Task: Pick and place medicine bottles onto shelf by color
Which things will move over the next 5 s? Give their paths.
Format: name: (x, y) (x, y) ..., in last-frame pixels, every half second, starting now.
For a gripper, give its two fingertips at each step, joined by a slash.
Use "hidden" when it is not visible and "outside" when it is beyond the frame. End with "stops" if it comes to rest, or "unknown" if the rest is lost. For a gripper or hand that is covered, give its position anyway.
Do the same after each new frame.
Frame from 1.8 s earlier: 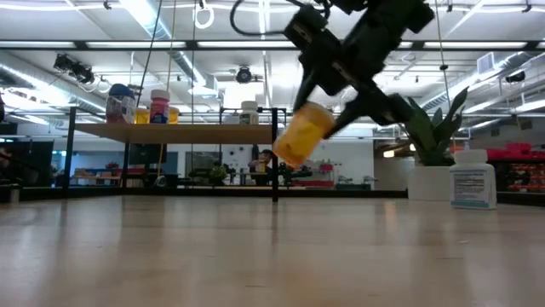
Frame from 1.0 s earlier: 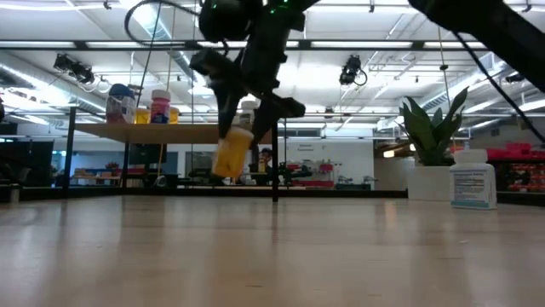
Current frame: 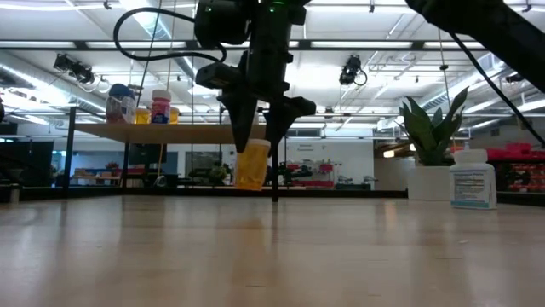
orange pill bottle: (252, 165) (256, 173) (254, 179) stops
robot's left gripper: outside outside outside outside outside (223, 18)/outside (260, 96)/(259, 78) (262, 118)/(263, 103) (246, 154)/(245, 146) (257, 162)/(262, 159) (255, 174)/(263, 174)
robot's right gripper: (242, 151)/(267, 156) (250, 163)/(276, 166) (241, 163)/(270, 168) (239, 122)/(273, 134) (280, 74)/(306, 83) outside outside outside stops

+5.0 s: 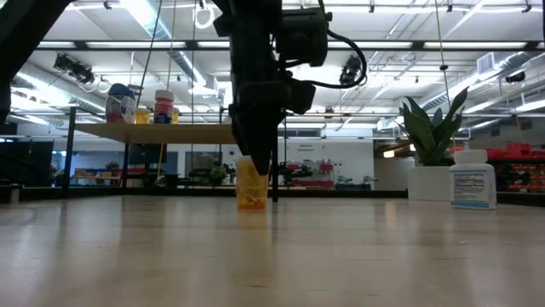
orange pill bottle: (252, 182) (252, 182) (248, 175) (246, 155) (248, 116) (248, 88) (242, 99) (242, 108) stops
robot's left gripper: (255, 174)/(263, 174) (250, 174)/(258, 174) (251, 174)/(257, 174) (253, 139)/(260, 135) (254, 77)/(262, 67) (243, 87)/(251, 83) (243, 95)/(250, 91) (239, 106)/(247, 103) (243, 106)/(250, 103) (240, 106)/(249, 103) (237, 81)/(249, 74)

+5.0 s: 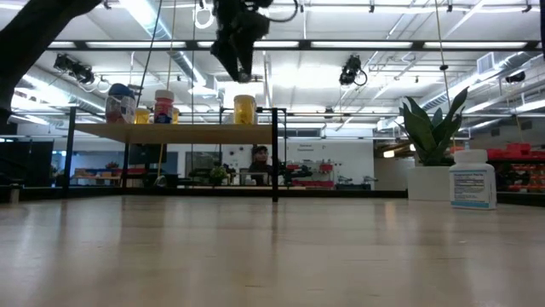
white bottle with blue-striped label: (473, 180) (473, 180) (473, 180) (473, 180) (473, 180) (472, 180) (443, 174) (363, 157) (255, 151) (251, 163) (254, 167)
robot's left gripper: (237, 81)/(249, 74) (245, 20)/outside (241, 3)/outside (232, 5)/outside (231, 5)/outside (231, 5)/outside (231, 5)/outside (229, 15)/outside (214, 11)/outside stops
robot's right gripper: outside (373, 26)/(387, 33) (442, 112)/(466, 118) (438, 135)/(466, 140) (456, 160)/(489, 161) (458, 164)/(487, 165) (454, 160)/(473, 162) (363, 136)/(383, 146) (254, 126)/(273, 135) (246, 142)/(266, 147) (250, 149)/(269, 152)

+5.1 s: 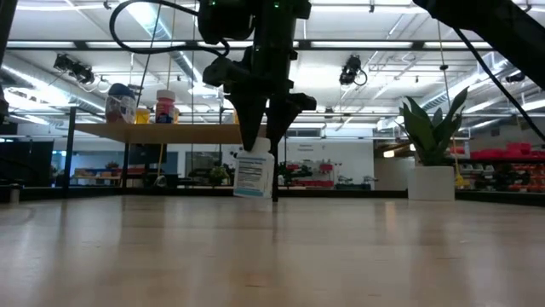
robot's left gripper: (212, 9)/outside (212, 9)/outside (213, 9)/outside (212, 26)/(216, 7) (253, 59)/(254, 37) (241, 96)/(239, 82) (258, 111)/(254, 98) (261, 124)/(255, 116) (263, 142)/(256, 135) (255, 164)/(247, 162) (259, 163)/(253, 161)
robot's right gripper: (251, 149)/(269, 152) (243, 147)/(268, 152) (259, 108)/(282, 117) (299, 30)/(317, 38) outside outside outside outside outside outside outside

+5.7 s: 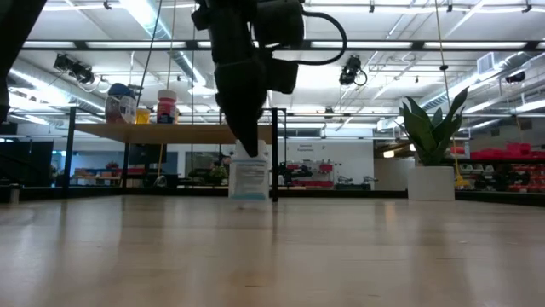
white bottle with blue-striped label: (250, 171) (243, 99) (235, 58) (216, 77) (210, 107) (211, 113) stops
robot's left gripper: (253, 157)/(253, 155) (254, 74)/(257, 63) (235, 55)/(241, 47) (213, 68)/(220, 64) (208, 104)/(215, 103) (207, 111)/(215, 111) (209, 97)/(220, 96) (207, 59)/(219, 53) (223, 46)/(235, 42) (231, 87)/(241, 88) (237, 89)/(248, 87)
robot's right gripper: outside outside outside outside outside outside outside outside/(461, 12) outside outside outside

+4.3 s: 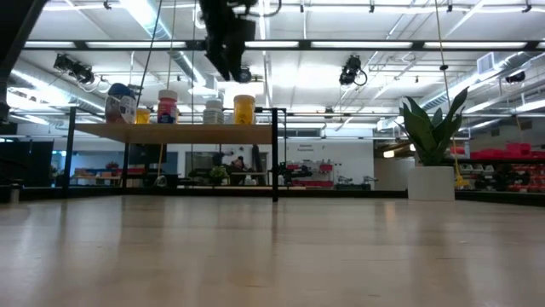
robot's left gripper: (228, 79)/(237, 80) (231, 82)/(242, 83) (244, 100)/(255, 98) (245, 103)/(255, 102) (244, 105)/(253, 104) (251, 105)/(260, 102) (252, 103)/(260, 100) (236, 82)/(243, 79) (220, 87)/(226, 86) (199, 90)/(213, 88) (207, 92)/(223, 89)
robot's right gripper: outside outside outside outside/(499, 0) outside/(497, 1) outside/(496, 1) outside/(495, 1) outside/(490, 2) outside/(478, 7) stops

